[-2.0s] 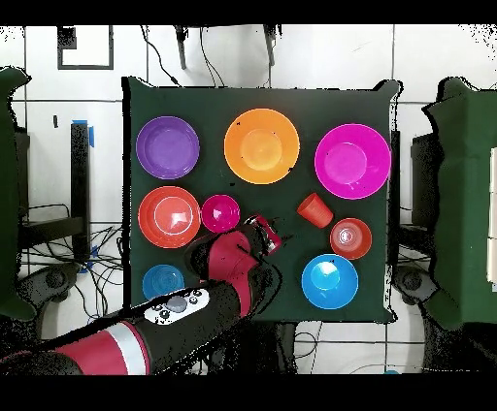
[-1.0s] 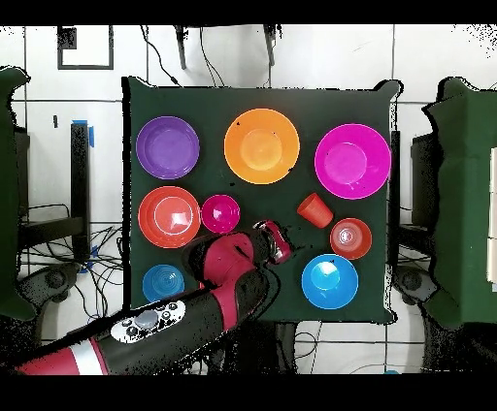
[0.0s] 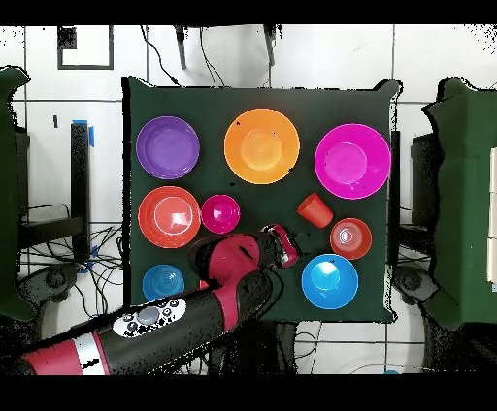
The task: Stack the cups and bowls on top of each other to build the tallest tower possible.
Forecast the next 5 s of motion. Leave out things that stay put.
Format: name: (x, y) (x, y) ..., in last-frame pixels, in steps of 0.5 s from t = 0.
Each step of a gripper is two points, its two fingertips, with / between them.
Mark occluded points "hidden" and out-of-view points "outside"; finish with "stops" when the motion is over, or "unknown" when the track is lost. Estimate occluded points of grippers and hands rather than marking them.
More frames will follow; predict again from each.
gripper: (304, 234)/(311, 247) (306, 242)/(312, 256) (302, 242)/(308, 255) (304, 235)/(311, 248) (303, 228)/(310, 241) (302, 224)/(309, 237) (305, 223)/(312, 235) (307, 216)/(314, 227) (302, 204)/(308, 216) (297, 198)/(303, 210) (300, 198)/(306, 210)

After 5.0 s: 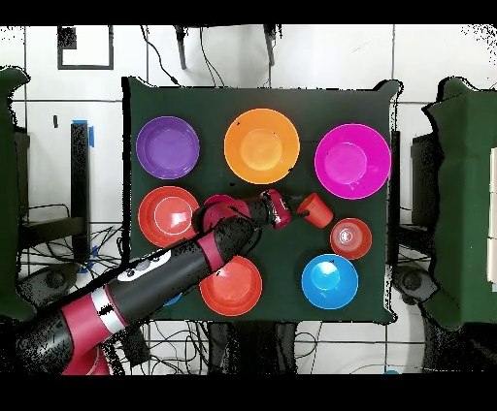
small red cup: (315, 210) (315, 210) (315, 210) (315, 210) (317, 211) (319, 211) (320, 206) (315, 200) (307, 202) (300, 209) (306, 216)
gripper: (300, 198)/(306, 210) (303, 198)/(309, 210) (303, 198)/(309, 210) (302, 201)/(308, 213) (303, 202)/(309, 214) (303, 204)/(308, 216) (306, 210)/(306, 210) (306, 212)/(306, 212) (305, 213)/(305, 213) (297, 219)/(297, 219) (306, 225)/(306, 225)

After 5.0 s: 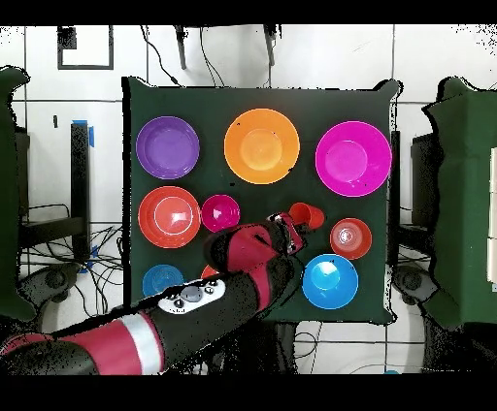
small red cup: (306, 216) (308, 229) (289, 222) (278, 216) (272, 213) (266, 212) (260, 208) (261, 199) (266, 188) stops
gripper: (306, 225)/(306, 225) (314, 238)/(314, 238) (296, 233)/(296, 233) (286, 225)/(286, 225) (284, 222)/(284, 222) (278, 223)/(278, 223) (272, 218)/(272, 218) (274, 209)/(274, 209) (278, 198)/(278, 198) stops

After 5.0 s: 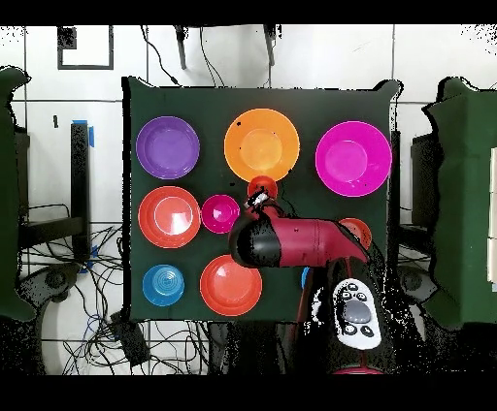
small red cup: (262, 190) (262, 190) (265, 182) (264, 180) (261, 190) (261, 185) (261, 175) (262, 161) (263, 147) (264, 143) (259, 156)
gripper: (275, 199)/(275, 199) (274, 201)/(274, 201) (278, 190)/(278, 190) (277, 189)/(277, 189) (276, 198)/(276, 198) (276, 194)/(276, 194) (276, 184)/(276, 184) (277, 169)/(277, 169) (278, 154)/(278, 154) (278, 152)/(278, 152) (272, 162)/(272, 162)

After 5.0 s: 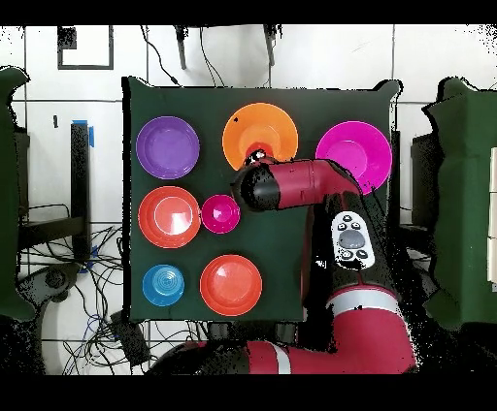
small red cup: (259, 156) (256, 156) (265, 144) (265, 139) (252, 139) (254, 139) (253, 140) (251, 141) (250, 142) (251, 142) (258, 143)
gripper: (272, 162)/(272, 162) (269, 162)/(269, 162) (279, 150)/(279, 150) (277, 146)/(277, 146) (262, 145)/(262, 145) (269, 143)/(269, 143) (266, 147)/(266, 147) (263, 147)/(263, 147) (263, 148)/(263, 148) (261, 147)/(266, 151) (259, 145)/(271, 154)

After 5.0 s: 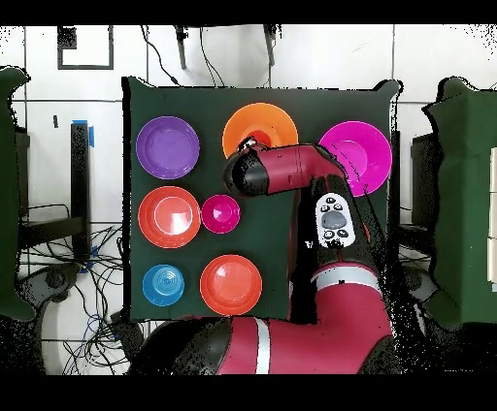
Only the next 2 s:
gripper: (258, 144)/(270, 153) (259, 144)/(271, 153) (263, 141)/(275, 151) (274, 145)/(287, 157) (260, 190)/(273, 201)

